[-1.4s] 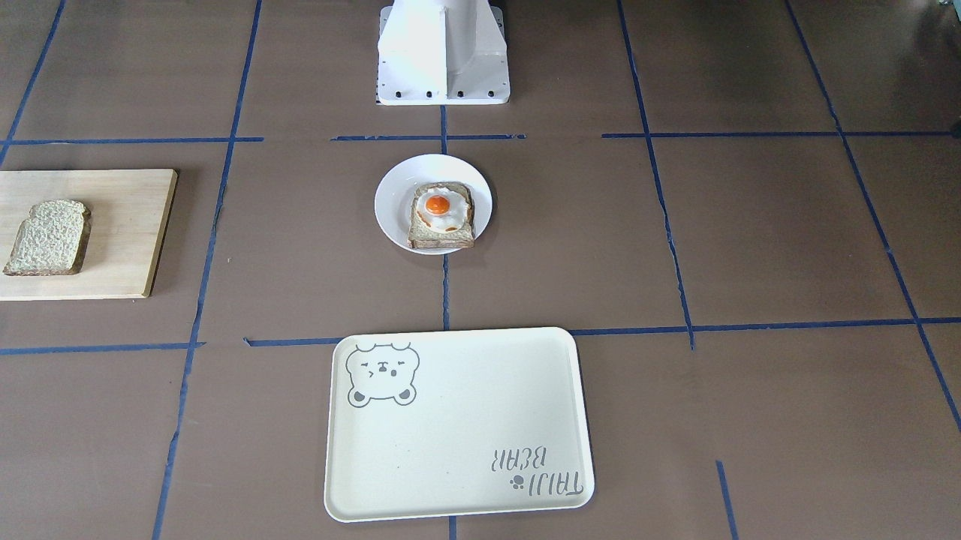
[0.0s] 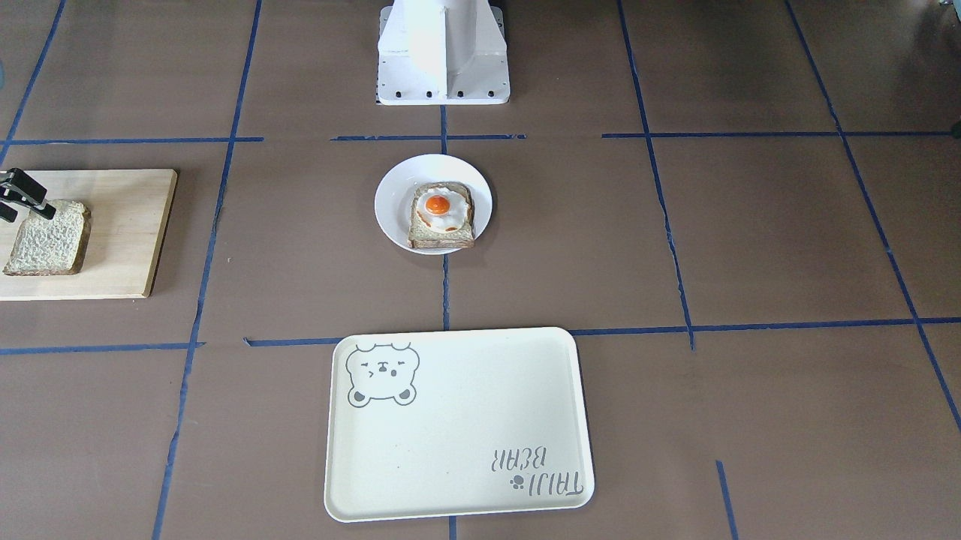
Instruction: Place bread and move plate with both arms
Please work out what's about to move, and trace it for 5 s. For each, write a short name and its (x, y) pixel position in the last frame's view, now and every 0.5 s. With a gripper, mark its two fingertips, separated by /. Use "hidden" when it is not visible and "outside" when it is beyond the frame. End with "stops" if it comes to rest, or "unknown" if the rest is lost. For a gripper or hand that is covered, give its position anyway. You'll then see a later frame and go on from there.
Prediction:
plain bread slice: (50, 239) (50, 239) (50, 239) (60, 240) (73, 243) stops
robot's right gripper: (55, 217)/(19, 220) (54, 219)/(22, 221) (57, 221)/(29, 223) (50, 223)/(44, 223) (56, 219)/(52, 219) (61, 213)/(61, 213) (56, 212)/(56, 212) (58, 225)/(37, 226) (61, 228)/(41, 228) (66, 228)/(45, 228) (71, 227)/(50, 227)

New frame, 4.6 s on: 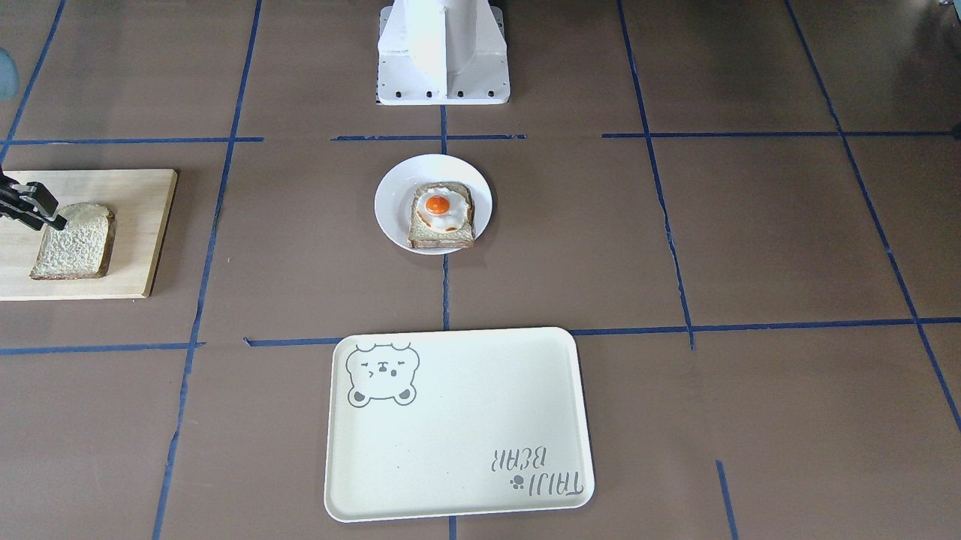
plain bread slice: (75, 243) (76, 243) (76, 243) (79, 242) (91, 237) (102, 232) (164, 226) (283, 220) (401, 213) (418, 212) (433, 211)
robot's right gripper: (66, 228)/(46, 228) (72, 226)/(51, 227) (71, 226)/(59, 227) (67, 225)/(65, 225) (70, 212)/(68, 212) (74, 200)/(74, 200) (108, 194)/(107, 194) (232, 188)/(232, 189) (381, 174)/(380, 174) (426, 167)/(425, 167) (426, 179)/(425, 179)

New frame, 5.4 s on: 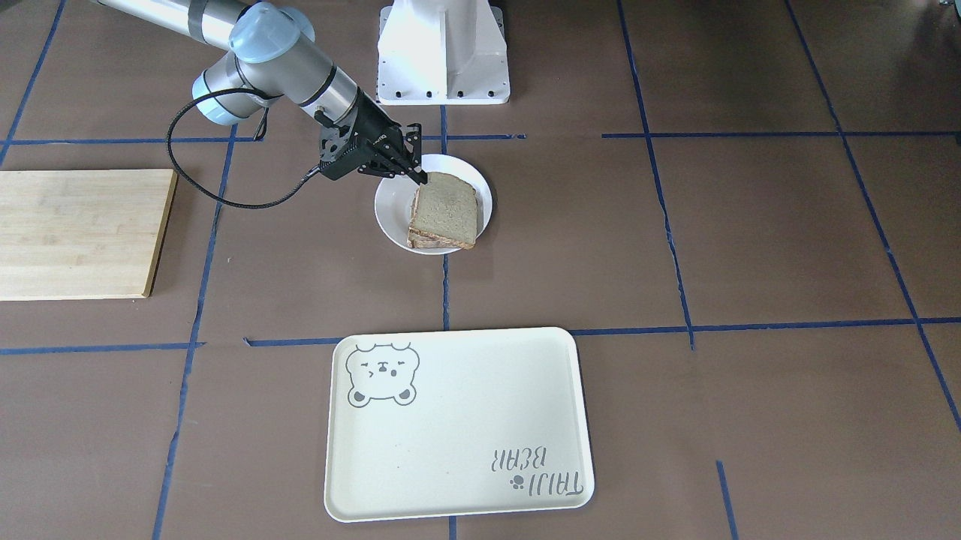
robot's left gripper: outside/(958, 141) outside/(957, 141) outside/(957, 142) outside/(957, 141) outside/(959, 145) outside outside (902, 200)/(850, 184) (731, 199)/(689, 177) (623, 198)/(587, 178) (538, 201)/(511, 181)
robot's right gripper: (425, 179)/(424, 180) (424, 180)/(423, 180) (426, 182)/(417, 187) (397, 206)/(355, 221) (272, 257)/(217, 271) (75, 231)/(9, 255) outside outside stops

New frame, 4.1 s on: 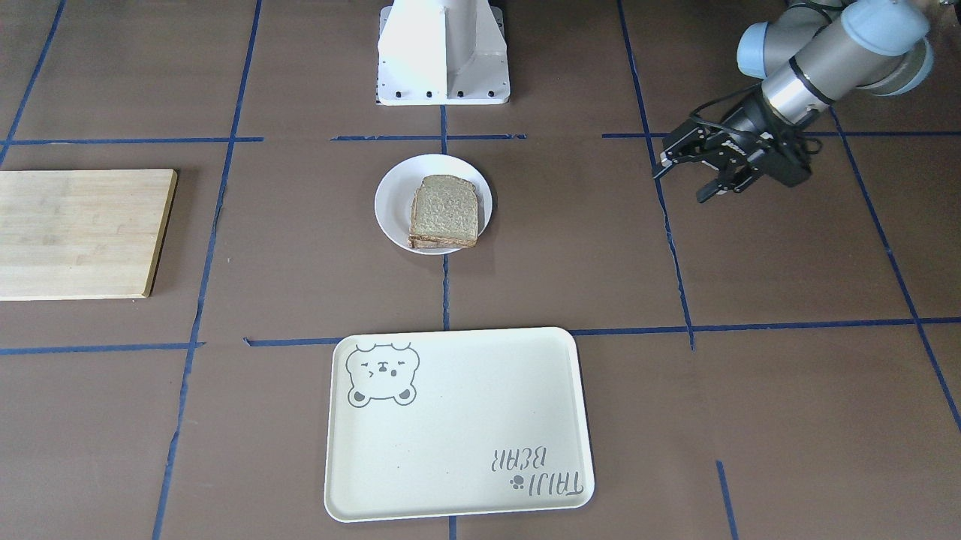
plain bread slice: (444, 210) (444, 210) (444, 210) (444, 210) (444, 210) (443, 211) (442, 211) (436, 210) (430, 209) (441, 259) (459, 329)
white round plate: (432, 204) (432, 204) (432, 204) (432, 204) (432, 204) (432, 204) (432, 204) (427, 203) (423, 203) (432, 251) (446, 320)
bread slice with fried egg: (441, 214) (441, 214) (441, 214) (441, 214) (441, 215) (441, 215) (439, 216) (433, 216) (428, 216) (439, 265) (455, 333)
robot's left gripper: (699, 198)/(658, 176) (594, 200)/(562, 180) (523, 201)/(497, 180) (498, 192)/(480, 177) (493, 196)/(475, 182) (487, 197)/(473, 187) (478, 200)/(469, 194) (471, 197)/(469, 196) (467, 193)/(466, 192) (471, 201)/(470, 200) (486, 261)/(485, 261)

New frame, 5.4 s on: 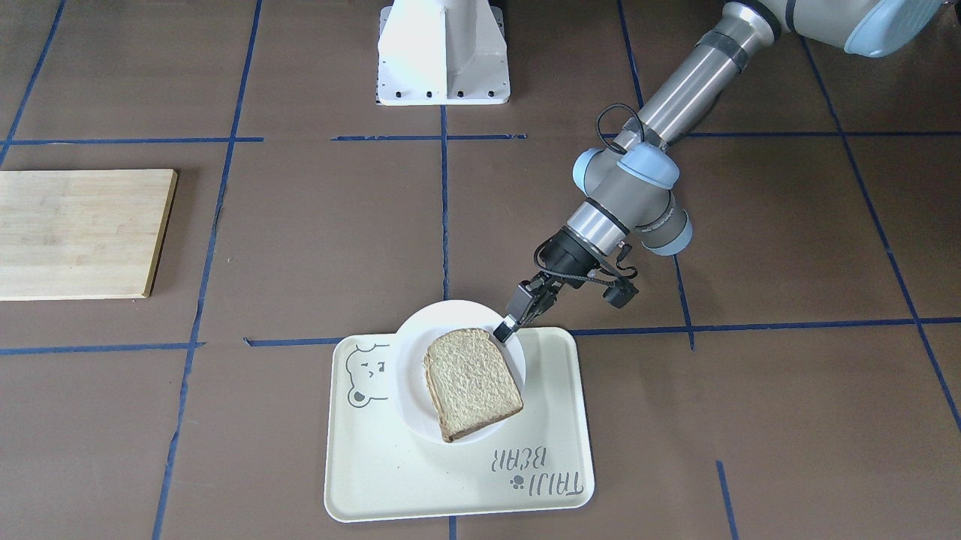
plain bread slice: (473, 382) (479, 400) (485, 418) stops
white round plate: (456, 372) (461, 390) (466, 407) stops
bread slice with fried egg: (468, 386) (475, 402) (481, 418) stops
robot's left gripper: (500, 335)/(499, 335) (509, 372)/(508, 373) (526, 373)/(511, 376) (589, 358)/(564, 366) (697, 335)/(668, 339) (821, 334)/(780, 325) (940, 327)/(883, 309) outside/(954, 273) outside outside outside

